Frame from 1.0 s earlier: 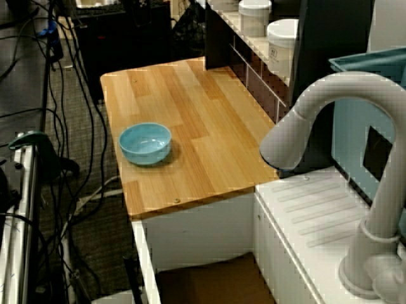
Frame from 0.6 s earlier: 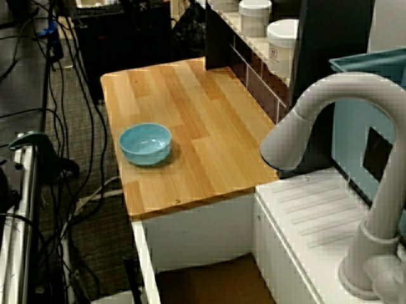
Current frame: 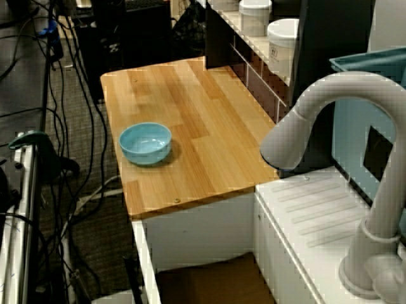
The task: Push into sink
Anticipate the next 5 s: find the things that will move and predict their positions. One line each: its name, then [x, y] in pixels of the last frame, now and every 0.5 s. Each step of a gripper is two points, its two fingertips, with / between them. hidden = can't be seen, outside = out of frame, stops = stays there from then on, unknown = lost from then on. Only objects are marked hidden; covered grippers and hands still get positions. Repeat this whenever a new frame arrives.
blue bowl: [145, 144] [145, 144] [145, 144] [150, 147] [157, 153] [159, 157] [161, 161] [163, 166] [172, 187] [235, 287] [260, 296]
black robot gripper: [116, 67]/[110, 63] [111, 90]/[105, 84] [121, 112]/[115, 104] [137, 125]/[130, 117] [154, 134]/[148, 125] [149, 133]/[143, 124] [144, 132]/[138, 123] [147, 145]/[141, 136] [172, 170]/[165, 160] [197, 192]/[190, 181] [190, 193]/[185, 182]

